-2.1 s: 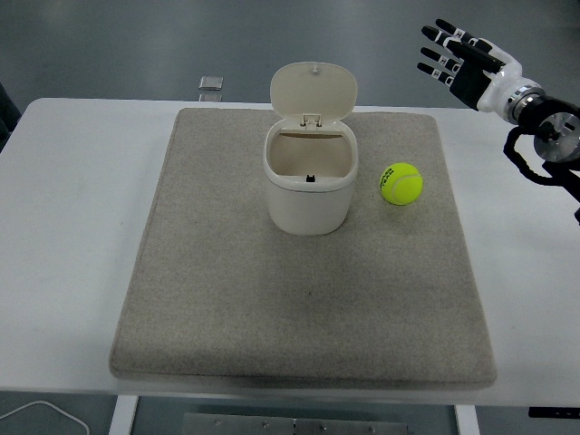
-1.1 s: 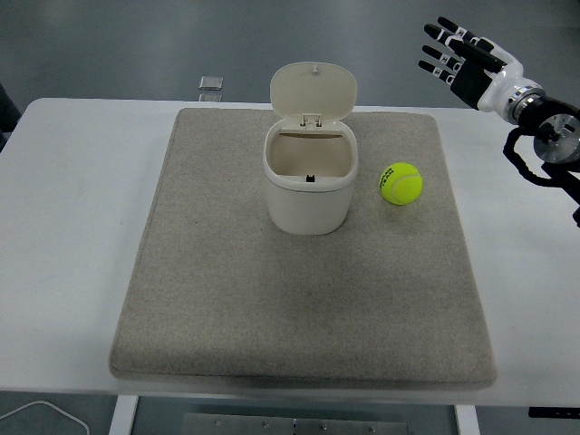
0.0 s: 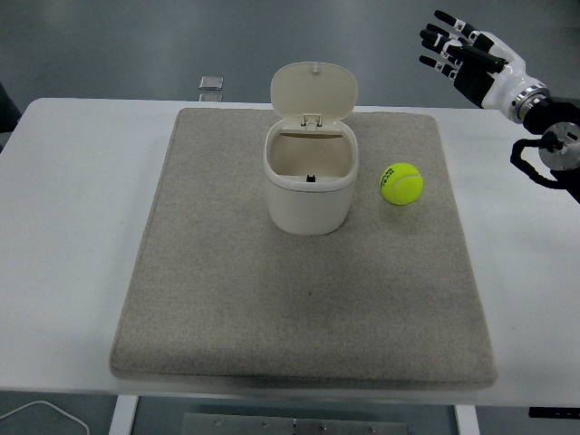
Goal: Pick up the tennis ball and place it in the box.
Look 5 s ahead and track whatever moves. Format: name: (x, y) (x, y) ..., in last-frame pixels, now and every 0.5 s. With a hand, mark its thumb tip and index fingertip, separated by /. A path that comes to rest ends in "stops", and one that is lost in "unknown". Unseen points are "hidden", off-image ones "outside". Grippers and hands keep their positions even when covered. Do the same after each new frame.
yellow tennis ball: (401, 184) (401, 184) (401, 184) (401, 184) (401, 184) (401, 184) (401, 184) (403, 185) (407, 182) (414, 162) (402, 147)
black and white robot hand: (423, 43)/(435, 13) (415, 56)/(430, 26) (411, 94)/(415, 51) (408, 141)/(396, 84) (412, 180)/(388, 124) (415, 200)/(387, 146) (405, 202)/(378, 149) (402, 206)/(377, 164) (403, 204)/(381, 171) (410, 184)/(388, 151) (401, 171)/(372, 135)

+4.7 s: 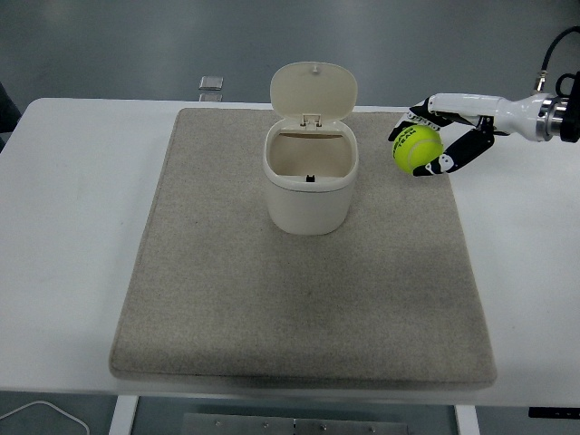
yellow tennis ball: (418, 150) (392, 144) (354, 138) (326, 133) (322, 134) (330, 140) (332, 143) (329, 151) (310, 172) (296, 173) (296, 173)
black and white robot hand: (414, 172)/(390, 139) (392, 170)/(360, 133) (354, 164)/(320, 126) (324, 160)/(293, 120) (320, 161)/(290, 121) (326, 166)/(298, 127) (329, 168)/(298, 123) (331, 170)/(296, 116) (335, 175)/(294, 112) (351, 177)/(306, 114) (397, 153)/(364, 94)

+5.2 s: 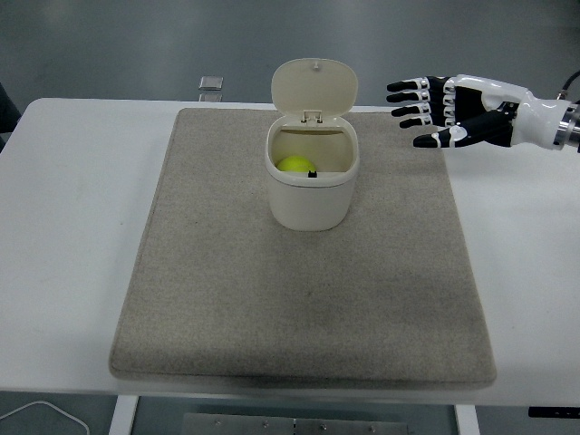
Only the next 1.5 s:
black and white robot hand: (414, 142)/(388, 87) (431, 91)/(431, 48) (446, 95)/(428, 56) (435, 73)/(449, 46)

